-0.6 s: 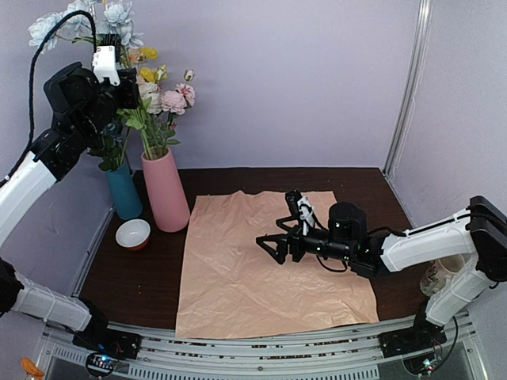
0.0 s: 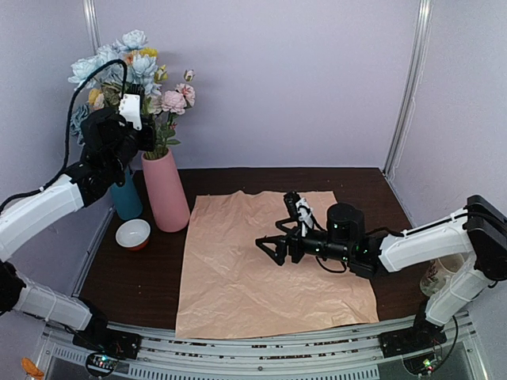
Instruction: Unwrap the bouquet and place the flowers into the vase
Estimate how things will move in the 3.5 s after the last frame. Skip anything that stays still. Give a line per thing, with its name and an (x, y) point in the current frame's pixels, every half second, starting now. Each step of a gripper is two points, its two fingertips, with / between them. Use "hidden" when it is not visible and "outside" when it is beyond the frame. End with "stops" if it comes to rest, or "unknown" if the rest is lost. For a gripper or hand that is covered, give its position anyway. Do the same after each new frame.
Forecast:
light blue flower bunch: (119, 81) (123, 93) (127, 105) (131, 115) stops
left gripper: (151, 128)/(143, 123) (142, 157)/(128, 150) (133, 185)/(113, 177) (126, 209)/(102, 201) (129, 213)/(105, 208) (132, 216)/(108, 213) (137, 208)/(113, 206) (137, 207)/(113, 206)
right gripper: (256, 241)/(276, 224) (262, 231)/(284, 216) (269, 221)/(292, 207) (285, 209)/(310, 198) (329, 209)/(352, 201) (368, 209)/(389, 205) (377, 215)/(398, 212) (379, 211)/(400, 208)

